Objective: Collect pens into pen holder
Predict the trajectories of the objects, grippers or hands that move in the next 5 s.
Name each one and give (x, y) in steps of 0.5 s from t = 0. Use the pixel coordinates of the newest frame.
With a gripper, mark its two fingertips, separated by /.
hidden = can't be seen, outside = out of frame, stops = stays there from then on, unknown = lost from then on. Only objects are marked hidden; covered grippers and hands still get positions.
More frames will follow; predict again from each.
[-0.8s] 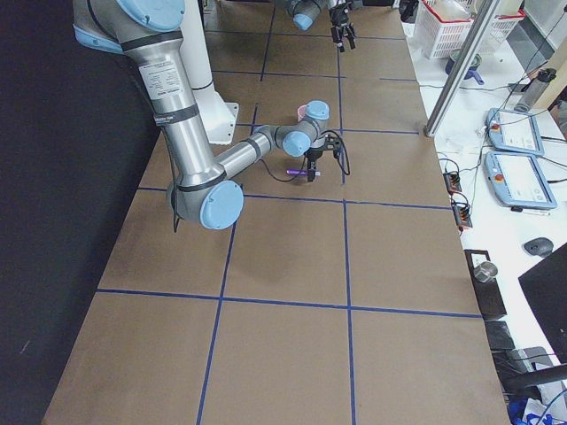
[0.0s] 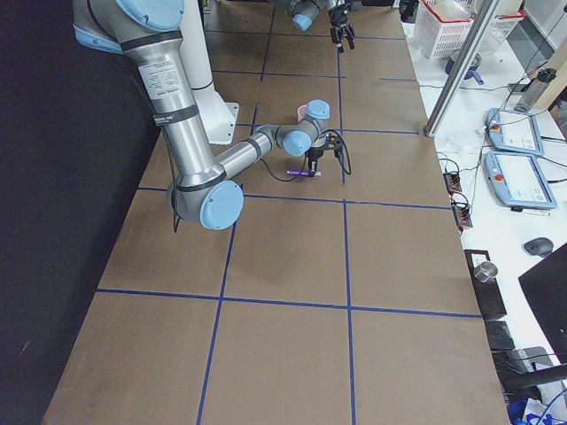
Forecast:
purple pen: (304, 173) (317, 141) (319, 112) (316, 85) (313, 94) (311, 100) (309, 103) (309, 110) (309, 118) hidden hidden
robot's left gripper: (352, 51)/(342, 54) (350, 52)/(341, 56) (351, 44)/(343, 49) (350, 40)/(342, 46) (347, 41)/(340, 47) (347, 42)/(339, 48) (347, 42)/(339, 49) (346, 43)/(339, 49) (347, 39)/(341, 44) (351, 19)/(346, 25) outside/(341, 2)
robot's right gripper: (314, 170)/(314, 173) (327, 133)/(327, 137) (334, 92)/(334, 96) (321, 79)/(322, 82) (318, 88)/(320, 91) (315, 96)/(316, 98) (313, 97)/(314, 100) (308, 85)/(315, 98) (310, 77)/(318, 91) (333, 107)/(341, 122) (341, 165)/(349, 185)

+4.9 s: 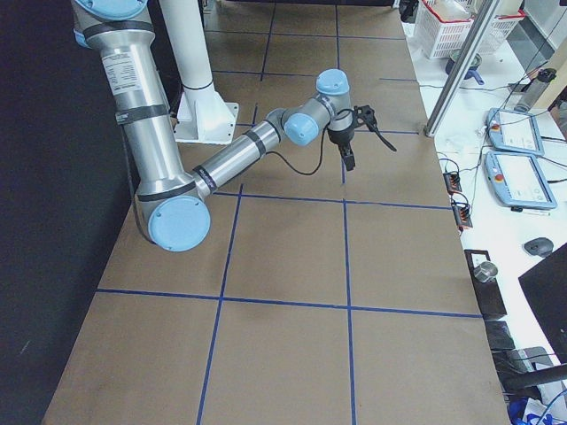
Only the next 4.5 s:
robot's left gripper: outside/(343, 6) outside outside stops
robot's right gripper: (342, 149)/(349, 168) (332, 219)/(341, 244) (315, 260)/(320, 290) (311, 275)/(310, 308) (307, 275)/(303, 309) (300, 279)/(295, 312) stops

